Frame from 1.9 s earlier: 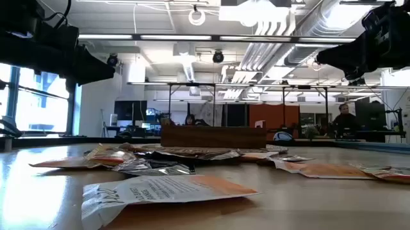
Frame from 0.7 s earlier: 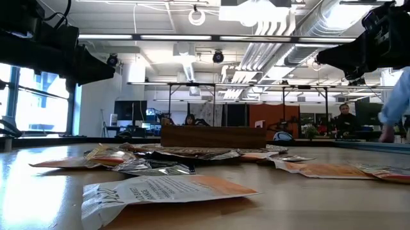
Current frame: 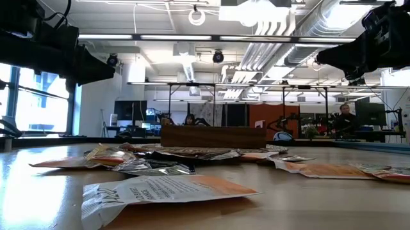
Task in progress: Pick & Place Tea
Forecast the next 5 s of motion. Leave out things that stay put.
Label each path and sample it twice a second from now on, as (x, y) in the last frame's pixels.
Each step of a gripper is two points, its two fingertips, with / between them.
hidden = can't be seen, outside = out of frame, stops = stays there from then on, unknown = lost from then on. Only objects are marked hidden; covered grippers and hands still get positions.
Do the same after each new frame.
robot's right gripper: (320, 56)/(318, 58) (320, 56)/(318, 58) (320, 56)/(318, 58) (320, 56)/(318, 58) (320, 56)/(318, 58) (320, 56)/(318, 58) (320, 57)/(318, 58) (318, 44)/(317, 47) (318, 43)/(318, 45) (321, 32)/(321, 32) (319, 42)/(313, 49)

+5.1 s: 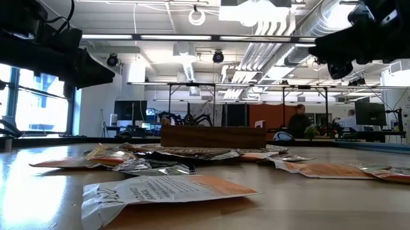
red and gold tea packet: (388, 174) (388, 174) (387, 173) (386, 172) (379, 167) (369, 159) (311, 147) (243, 100) (212, 93) (210, 125) (212, 126)
white and orange tea packet: (322, 170) (322, 170) (320, 170) (319, 170) (311, 170) (307, 169) stops
robot's left gripper: (114, 81)/(115, 76) (117, 75)/(118, 69) (118, 68)/(117, 62) (117, 72)/(117, 65) (115, 82)/(115, 76) (115, 83)/(115, 77) (117, 76)/(117, 69) (117, 76)/(117, 70) stops
robot's right gripper: (315, 43)/(309, 50) (333, 100)/(319, 107) (352, 177)/(338, 175) (365, 137)/(348, 138) (369, 187)/(356, 181) (350, 158)/(349, 158) (306, 133)/(306, 133) (245, 86)/(245, 86) (212, 82)/(212, 82) (216, 117)/(216, 117) (212, 117)/(211, 112)

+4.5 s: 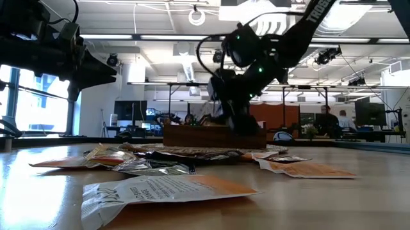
red and gold tea packet: hidden hidden hidden hidden hidden hidden hidden hidden hidden (250, 65) (240, 82)
robot's right gripper: (216, 117)/(216, 117) (212, 117)/(211, 112) (215, 103)/(214, 96) (276, 82)/(272, 79) outside outside outside outside outside (285, 92)/(285, 91) (228, 87)/(228, 87)

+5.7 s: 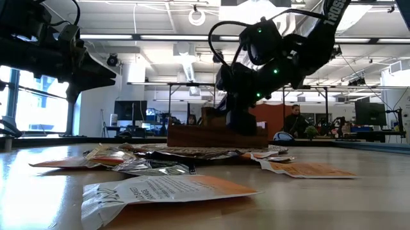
robot's left gripper: (116, 82)/(117, 76) (116, 82)/(117, 76) (116, 81)/(116, 75) (116, 78)/(115, 71) (118, 32)/(113, 23) (144, 59)/(142, 51) (133, 124)/(137, 118) (116, 138)/(120, 133) (110, 142)/(113, 137) stops
robot's right gripper: (218, 112)/(218, 108) (217, 101)/(218, 94) (227, 90)/(225, 81) (275, 79)/(267, 80) (318, 102)/(298, 101) (285, 88)/(271, 89) (280, 84)/(266, 85) (226, 50)/(216, 54) (159, 96)/(158, 100) (151, 130)/(151, 130) (147, 121)/(148, 121)

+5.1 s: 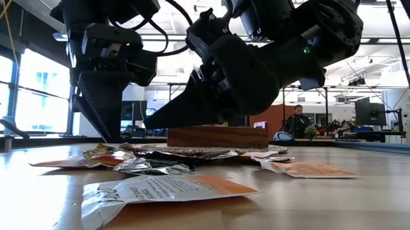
red and gold tea packet: (110, 156) (119, 155) (127, 159) (125, 161) (119, 160) (130, 149) (179, 96) (209, 90) (213, 116) (212, 124) (211, 127)
white and orange tea packet: (163, 193) (168, 195) (171, 196) (166, 199) (160, 201) (188, 195) (195, 193) stops
green and black foil tea packet: (155, 168) (169, 165) (183, 169) (176, 169) (164, 170) (192, 169) (199, 169) stops
robot's left gripper: (112, 142)/(116, 137) (105, 164)/(108, 161) (117, 155)/(121, 149) (118, 155)/(122, 148) (119, 162)/(121, 159) (122, 153)/(122, 153) (175, 88)/(175, 88) (203, 87)/(203, 87) (212, 108)/(212, 108) (212, 113)/(212, 116) (204, 95)/(208, 99)
robot's right gripper: (147, 121)/(147, 121) (152, 131)/(152, 131) (159, 144)/(159, 144) (164, 171)/(164, 171) (162, 190)/(162, 190) (179, 152)/(179, 152) (252, 96)/(252, 96) (274, 114)/(274, 114) (283, 123)/(283, 123) (282, 121)/(282, 121) (272, 105)/(271, 105)

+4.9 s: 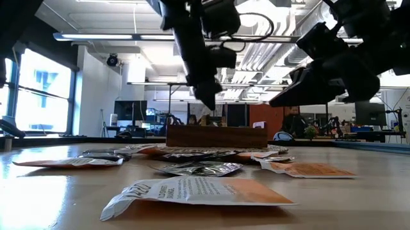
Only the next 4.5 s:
white and orange tea packet: (306, 169) (306, 169) (306, 169) (288, 163) (283, 161) (299, 163) (300, 161) (293, 163) stops
robot's left gripper: (211, 102)/(214, 108) (181, 70)/(186, 72) (161, 82)/(166, 83) (157, 65)/(162, 64) stops
robot's right gripper: (271, 104)/(270, 104) (277, 100)/(274, 102) (276, 150)/(262, 144) (279, 171)/(268, 164) (282, 177)/(278, 173) (275, 133)/(272, 132) (300, 155)/(291, 150) (296, 161)/(286, 156) (288, 169)/(277, 161) (286, 180)/(283, 177)

